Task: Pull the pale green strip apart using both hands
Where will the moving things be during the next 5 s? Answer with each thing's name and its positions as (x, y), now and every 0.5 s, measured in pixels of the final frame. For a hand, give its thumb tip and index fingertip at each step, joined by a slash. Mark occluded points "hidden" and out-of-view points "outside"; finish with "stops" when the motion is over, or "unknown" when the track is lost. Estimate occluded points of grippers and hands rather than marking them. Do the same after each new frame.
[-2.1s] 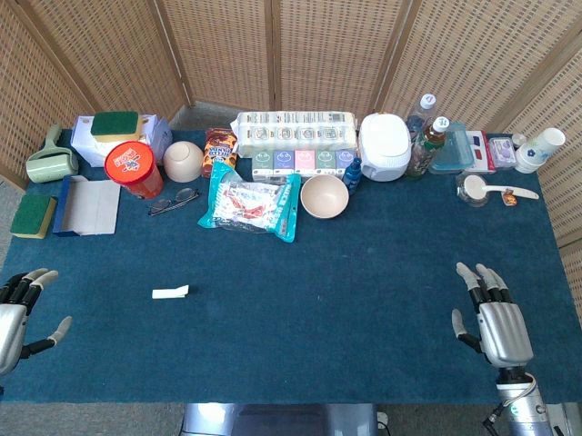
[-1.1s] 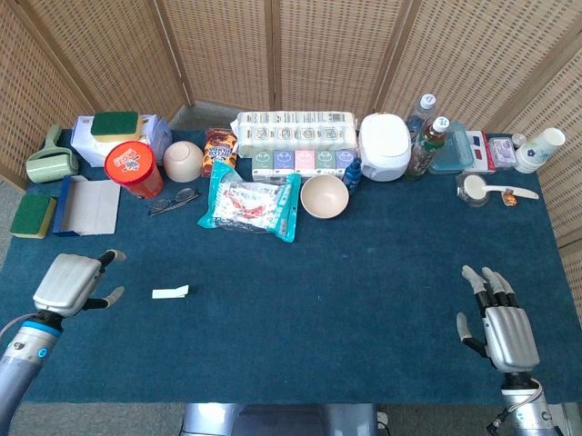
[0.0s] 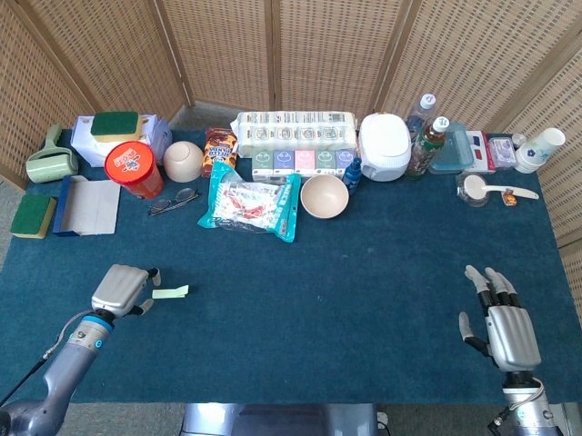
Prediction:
pale green paper strip: (170, 292) (170, 292) (170, 292) (170, 292) (169, 293) (170, 293) (176, 282) (188, 270) (230, 270) (259, 272) (264, 273)
shorter pale green paper strip: (175, 292) (175, 292) (175, 292) (175, 292) (174, 293) (174, 293) (181, 283) (193, 272) (235, 272) (265, 276) (269, 277)
left hand: (152, 301)/(158, 283) (157, 299)/(163, 282) (161, 299)/(166, 285) (161, 299)/(165, 286) (160, 299)/(163, 289) (159, 297)/(161, 289) (165, 285)/(168, 276) (176, 271)/(182, 262) (217, 269)/(225, 261) (245, 269)/(253, 262) (249, 269)/(257, 262)
right hand: (463, 313)/(467, 267) (467, 314)/(471, 267) (468, 313)/(474, 267) (470, 315)/(475, 269) (473, 316)/(479, 270) (475, 315)/(481, 269) (461, 311)/(464, 267) (437, 305)/(436, 266) (402, 299)/(397, 259) (376, 296)/(370, 257) (370, 304)/(359, 276)

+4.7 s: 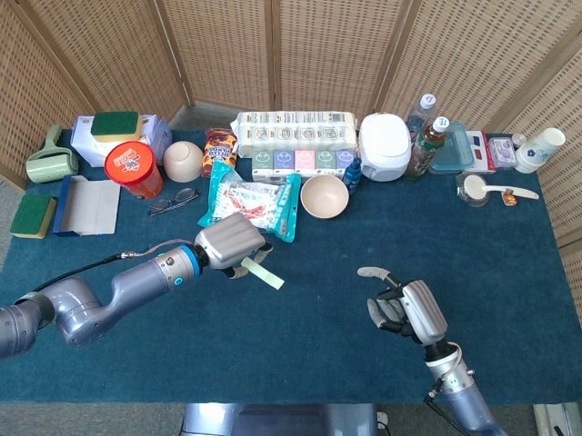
pale green paper strip: (263, 273) (265, 273) (267, 275) (272, 278) (277, 282) (281, 285) (284, 288) stops
shorter pale green paper strip: (268, 277) (270, 277) (273, 279) (277, 281) (283, 286) (286, 289) (290, 292) stops
left hand: (248, 269)/(256, 262) (250, 269)/(257, 263) (253, 270)/(260, 264) (257, 272)/(264, 265) (263, 275)/(270, 269) (267, 278)/(274, 272) (270, 280)/(277, 274) stops
right hand: (370, 301)/(358, 272) (370, 307)/(359, 279) (364, 304)/(354, 277) (354, 301)/(345, 283) (338, 300)/(331, 290) (325, 304)/(320, 286) (311, 310)/(310, 290) (300, 309)/(301, 295) stops

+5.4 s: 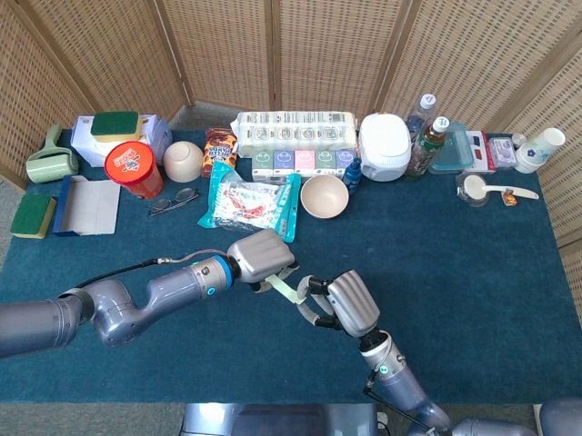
pale green paper strip: (285, 290) (285, 290) (286, 290) (285, 291) (284, 290) (284, 290) (282, 289) (275, 286) (263, 281) (244, 270) (239, 267)
shorter pale green paper strip: (292, 294) (293, 295) (294, 296) (294, 296) (294, 296) (296, 297) (297, 297) (298, 297) (301, 297) (302, 306) (303, 319)
left hand: (273, 283)/(279, 277) (274, 284)/(280, 278) (274, 285)/(280, 279) (273, 285)/(279, 279) (272, 284)/(278, 278) (272, 284)/(278, 278) (270, 284)/(277, 278) (265, 282)/(271, 276) (253, 277)/(260, 272) (234, 267)/(240, 261) (229, 265)/(236, 258)
right hand: (298, 304)/(300, 297) (298, 305)/(301, 299) (299, 305)/(302, 300) (300, 305)/(303, 301) (301, 305)/(304, 301) (302, 305)/(305, 301) (303, 305)/(306, 301) (304, 305)/(308, 302) (308, 305)/(311, 301) (314, 303)/(311, 290) (330, 292)/(319, 256)

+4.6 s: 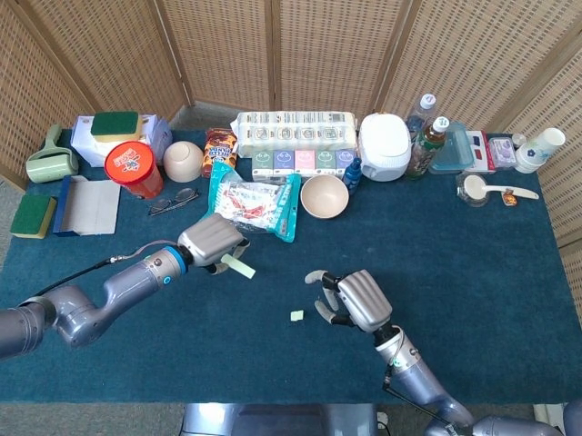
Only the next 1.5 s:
pale green paper strip: (238, 266) (240, 267) (248, 271) (250, 272)
left hand: (228, 263)/(234, 257) (230, 265)/(236, 259) (224, 262)/(251, 233) (160, 260)/(183, 217)
right hand: (316, 302)/(306, 281) (334, 289)/(322, 250) (347, 281)/(336, 239) (380, 272)/(371, 231)

